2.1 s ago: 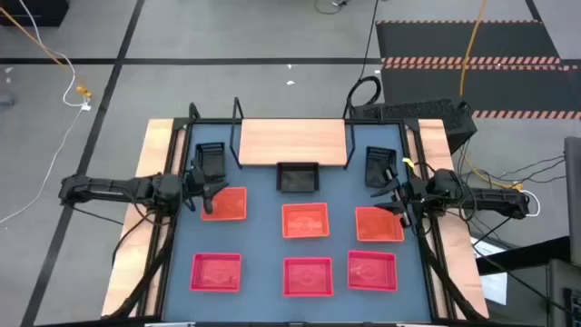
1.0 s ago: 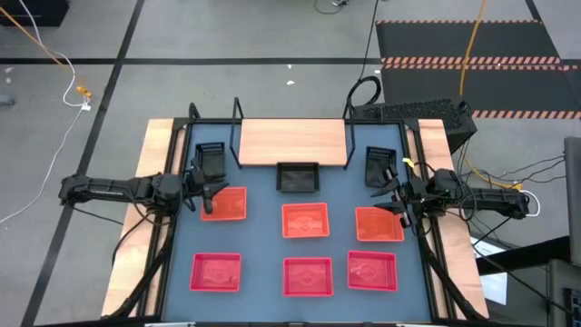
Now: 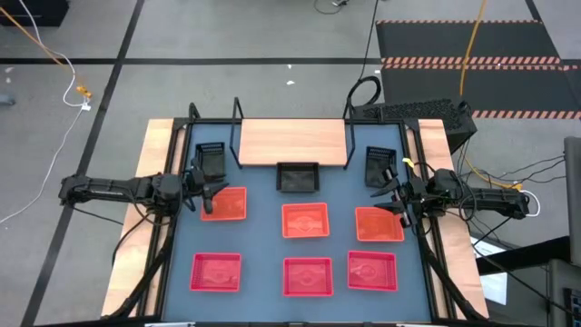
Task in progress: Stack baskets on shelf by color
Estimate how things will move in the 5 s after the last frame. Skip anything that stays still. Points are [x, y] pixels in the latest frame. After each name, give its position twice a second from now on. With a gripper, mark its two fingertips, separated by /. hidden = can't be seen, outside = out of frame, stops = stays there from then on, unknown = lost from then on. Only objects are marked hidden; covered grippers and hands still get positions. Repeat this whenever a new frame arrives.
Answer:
black plastic basket: [380, 167] [380, 167] [380, 167] [380, 167] [380, 167] [380, 167] [381, 164] [379, 125] [332, 96] [324, 124] [329, 132]
robot's left gripper: [226, 176]/[229, 184] [226, 176]/[229, 184] [227, 174]/[229, 182] [222, 162]/[224, 169] [222, 162]/[225, 170] [223, 163]/[227, 170] [218, 156]/[223, 163] [215, 152]/[221, 159] [214, 149]/[220, 156] [202, 134]/[210, 140] [199, 131]/[207, 137]
robot's right gripper: [373, 207]/[370, 199] [375, 205]/[372, 197] [381, 154]/[384, 148] [364, 161]/[367, 158] [361, 170]/[365, 164] [363, 184]/[367, 177] [365, 184]/[368, 179] [370, 129]/[370, 129] [315, 128]/[315, 128] [312, 146]/[312, 146] [319, 153]/[319, 153]

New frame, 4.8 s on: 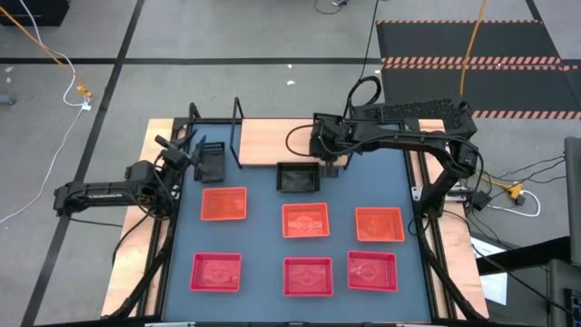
orange plastic basket: [379, 224] [379, 224] [379, 224] [379, 224] [379, 224] [380, 216] [371, 177] [327, 131] [300, 121] [299, 130] [299, 134]
robot's left gripper: [198, 131]/[206, 136] [199, 131]/[207, 137] [200, 132]/[208, 138] [205, 135]/[212, 141] [218, 145]/[223, 151] stops
robot's right gripper: [318, 153]/[318, 153] [319, 153]/[319, 153] [322, 147]/[324, 141] [333, 166]/[338, 158] [347, 213]/[353, 207] [354, 222]/[359, 218] [363, 203]/[363, 203] [302, 138]/[302, 138] [288, 142]/[288, 142] [289, 148]/[289, 148] [289, 148]/[290, 145]

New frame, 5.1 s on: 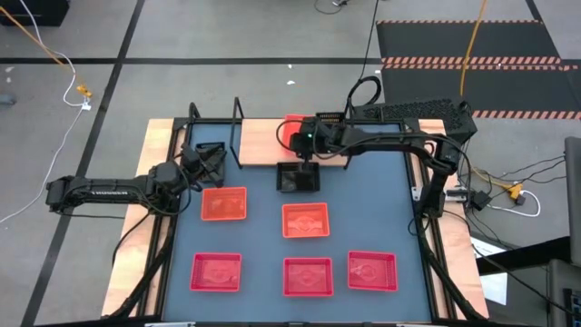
robot's right gripper: [289, 148]/[289, 143] [315, 146]/[317, 136] [320, 150]/[320, 141] [322, 147]/[322, 147] [321, 156]/[322, 155] [320, 150]/[321, 146] [292, 147]/[294, 138] [295, 152]/[296, 143] [299, 154]/[300, 149] [302, 153]/[302, 151] [306, 156]/[306, 154]

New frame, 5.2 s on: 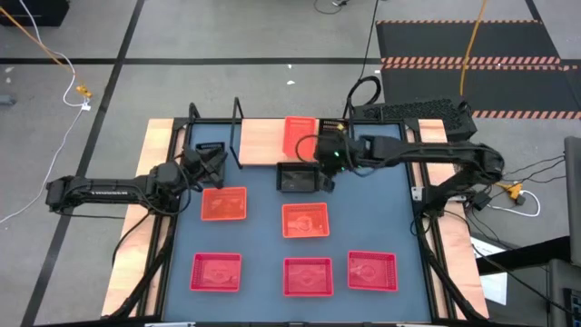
pink plastic basket: [372, 271] [372, 271] [372, 271] [375, 271] [375, 253] [369, 217] [318, 132] [287, 117] [271, 126] [265, 134] [266, 137]
robot's right gripper: [313, 166]/[313, 164] [330, 239]/[331, 237] [346, 265]/[350, 263] [341, 264]/[351, 260] [351, 262]/[352, 262] [347, 216]/[347, 215] [307, 152]/[307, 152] [255, 136]/[255, 136] [255, 145]/[255, 145] [256, 151]/[256, 149] [255, 151]/[257, 145]

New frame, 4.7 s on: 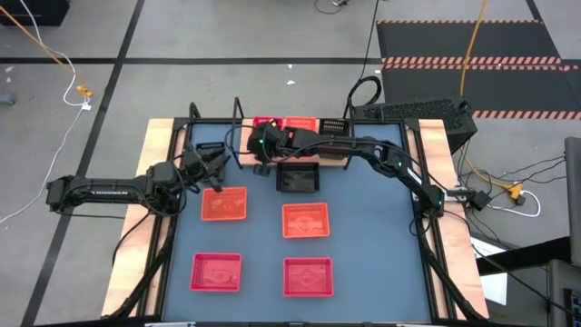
black plastic basket: [298, 177] [298, 177] [298, 177] [298, 177] [298, 177] [298, 177] [298, 174] [296, 145] [331, 108] [334, 136] [334, 136]
robot's right gripper: [253, 151]/[254, 146] [268, 153]/[270, 145] [299, 213]/[298, 205] [319, 233]/[316, 228] [317, 189]/[314, 186] [319, 180]/[315, 179] [317, 192]/[316, 191] [307, 158]/[307, 158] [327, 132]/[327, 131] [339, 141]/[339, 141] [332, 143]/[332, 143]

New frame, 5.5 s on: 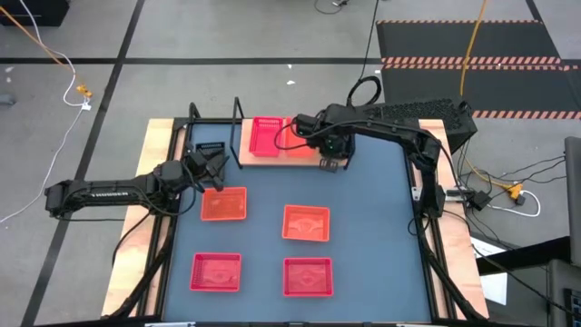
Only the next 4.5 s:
orange plastic basket: [306, 223] [306, 223] [306, 223] [306, 223] [296, 220] [296, 220] [296, 220] [288, 210] [279, 158] [290, 125]
robot's right gripper: [335, 152]/[335, 151] [327, 154]/[328, 149] [325, 157]/[326, 150] [317, 208]/[315, 202] [327, 222]/[323, 220] [314, 218]/[311, 216] [316, 215]/[312, 214] [309, 222]/[307, 221] [290, 205]/[290, 205] [301, 134]/[301, 134]

